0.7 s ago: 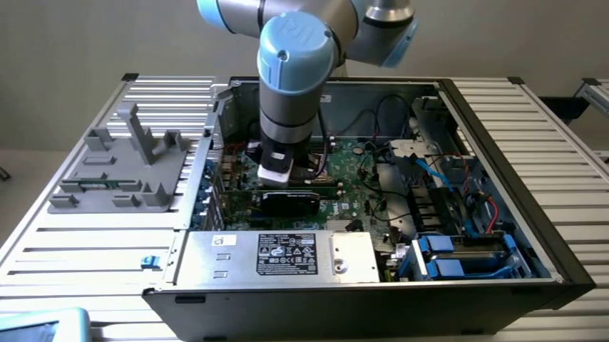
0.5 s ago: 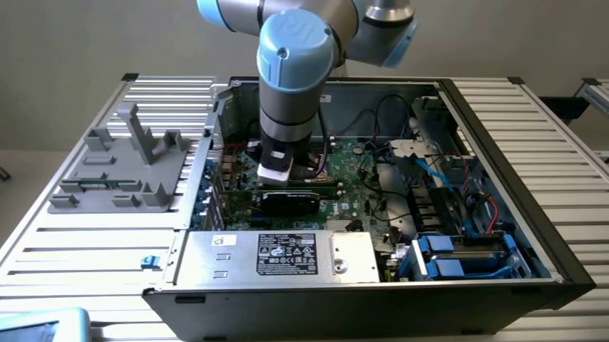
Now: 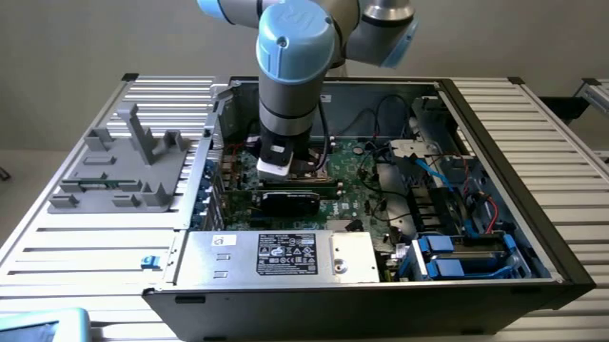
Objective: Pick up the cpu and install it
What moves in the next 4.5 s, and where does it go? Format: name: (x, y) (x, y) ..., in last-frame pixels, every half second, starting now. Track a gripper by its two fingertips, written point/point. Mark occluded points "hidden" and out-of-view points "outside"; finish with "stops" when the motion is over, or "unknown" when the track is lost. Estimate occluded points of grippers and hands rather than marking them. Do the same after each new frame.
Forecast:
gripper: (280, 173)/(281, 173) (281, 168)/(282, 168) (281, 164)/(282, 164) (281, 165)/(282, 166) (281, 168)/(282, 168) (281, 165)/(282, 166) (281, 159)/(282, 159) (283, 155)/(284, 155) (289, 153)/(290, 153) (293, 149)/(294, 149)

